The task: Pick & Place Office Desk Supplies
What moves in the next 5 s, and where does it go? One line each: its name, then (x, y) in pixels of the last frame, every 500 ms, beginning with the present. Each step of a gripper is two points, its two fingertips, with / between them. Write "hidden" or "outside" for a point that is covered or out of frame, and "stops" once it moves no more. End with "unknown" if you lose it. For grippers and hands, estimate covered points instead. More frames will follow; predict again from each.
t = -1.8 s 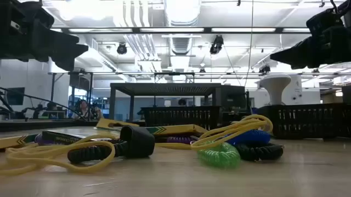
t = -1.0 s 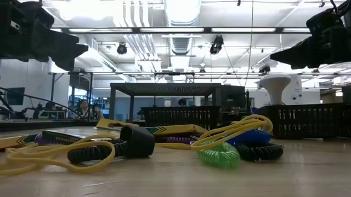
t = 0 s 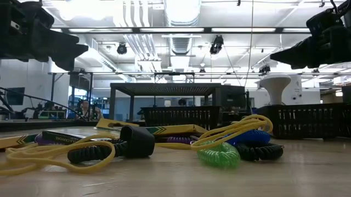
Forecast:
black plastic basket: (181, 119) (181, 119) (181, 119) (181, 119) (181, 119) (182, 119) (159, 74) (143, 53) (143, 66) (144, 76) (147, 77)
robot's left gripper: (88, 50)/(78, 42) (88, 49)/(78, 43) (88, 49)/(78, 43) (88, 51)/(78, 41) (88, 54)/(79, 42) (91, 64)/(85, 54) (92, 66)/(86, 56) (92, 67)/(87, 57) (93, 70)/(88, 61) stops
robot's right gripper: (270, 57)/(270, 57) (270, 54)/(270, 54) (271, 30)/(271, 30) (253, 29)/(252, 29) (184, 67)/(184, 70) (182, 120)/(183, 118) (164, 78)/(164, 78) (139, 44)/(139, 44) (141, 70)/(141, 70) (144, 78)/(144, 78) (145, 78)/(146, 78)

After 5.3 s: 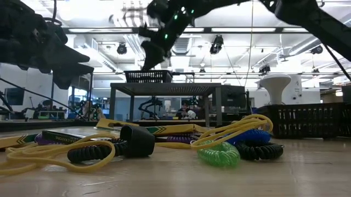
black plastic basket: (148, 77) (148, 77) (148, 77) (146, 77) (143, 76) (140, 73) (133, 72) (131, 72) (135, 73) stops
robot's left gripper: (93, 71)/(89, 61) (93, 73)/(89, 64) (93, 74)/(89, 64) (93, 74)/(89, 65) (93, 74)/(89, 65) (95, 74)/(92, 65) (95, 59)/(95, 56) (112, 68)/(112, 68) (118, 68)/(118, 68) (111, 60)/(111, 60) (104, 66)/(104, 66)
robot's right gripper: (143, 69)/(145, 69) (164, 63)/(164, 63) (173, 66)/(173, 63) (177, 80)/(179, 78) (167, 77)/(168, 77) (157, 62)/(157, 64) (166, 81)/(167, 81) (148, 68)/(149, 68) (148, 65)/(149, 65) (210, 50)/(210, 51) (296, 82)/(287, 87)

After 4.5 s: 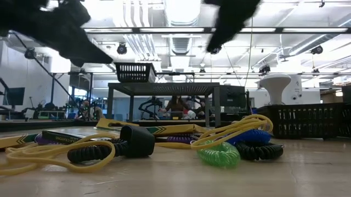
black plastic basket: (299, 121) (299, 121) (298, 121) (258, 66) (201, 42) (177, 57) (172, 67) (168, 73) stops
robot's left gripper: (111, 60)/(111, 60) (104, 66)/(104, 66) (104, 67)/(104, 67) (104, 68)/(104, 67) (104, 68)/(104, 68) (104, 68)/(104, 68) stops
robot's right gripper: (210, 50)/(210, 51) (296, 82)/(287, 87) (316, 117)/(305, 117) (286, 53)/(286, 53) (191, 13)/(191, 13) (177, 65)/(177, 65) (168, 67)/(168, 67) (165, 58)/(165, 58) (187, 66)/(188, 65) (188, 72)/(189, 70) (182, 53)/(183, 54)

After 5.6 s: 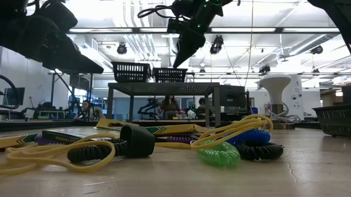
black plastic basket: (346, 120) (346, 120) (346, 120) (346, 120) (346, 120) (346, 120) (346, 120) (346, 120) (346, 120) (301, 116) (257, 111)
robot's left gripper: (103, 71)/(103, 71) (103, 71)/(103, 70) (103, 71)/(103, 71) (103, 71)/(103, 71) (103, 71)/(103, 71) (103, 71)/(103, 71) (103, 72)/(103, 72) (107, 71)/(107, 71) (110, 73)/(110, 73) (110, 74)/(110, 74) (107, 81)/(107, 81)
robot's right gripper: (174, 66)/(173, 67) (173, 65)/(172, 65) (172, 69)/(171, 69) (169, 65)/(169, 65) (166, 62)/(166, 62) (191, 33)/(191, 37) (319, 39)/(315, 46) outside outside (309, 31)/(309, 31) (249, 22)/(249, 22)

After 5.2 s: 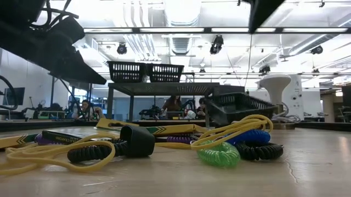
black plastic basket: (239, 109) (239, 116) (241, 119) (238, 110) (223, 94) (209, 78) (203, 72) (201, 72) stops
robot's left gripper: (106, 82)/(106, 82) (106, 82)/(106, 82) (106, 82)/(106, 82) (106, 82)/(106, 82) (106, 82)/(106, 82) (106, 82)/(106, 82) (106, 83)/(106, 83) (106, 82)/(106, 82) (106, 82)/(106, 82) (109, 67)/(109, 67) (105, 57)/(105, 56)
robot's right gripper: (253, 36)/(253, 36) (264, 92)/(260, 91) (265, 120)/(257, 117) (264, 78)/(263, 78) (217, 51)/(217, 51) (210, 70)/(209, 70) (212, 49)/(212, 50) (222, 69)/(223, 69) (221, 61)/(222, 61) (233, 59)/(233, 59) (208, 64)/(208, 64)

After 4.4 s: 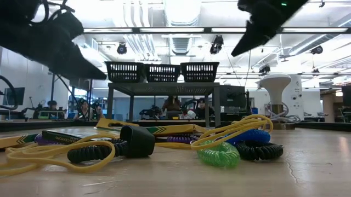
yellow and green crayon box: (89, 135) (89, 135) (89, 135) (89, 135) (89, 134) (100, 97) (114, 42) hidden hidden hidden hidden
yellow rubber bands: (56, 155) (56, 155) (56, 155) (56, 155) (56, 155) (46, 156) (31, 158) stops
robot's left gripper: (107, 76)/(107, 76) (104, 60)/(103, 60) (115, 69)/(114, 69) (116, 91)/(111, 85) (117, 137)/(115, 137) (116, 86)/(116, 86) outside (130, 27)/(130, 27) (132, 51)/(131, 52) (132, 54)/(131, 56) (134, 40)/(134, 40)
robot's right gripper: (232, 56)/(232, 56) (214, 58)/(213, 58) (180, 80)/(181, 78) (175, 94)/(176, 89) (178, 99)/(178, 94) (179, 101)/(180, 98) (180, 104)/(182, 101) (180, 104)/(181, 101) stops

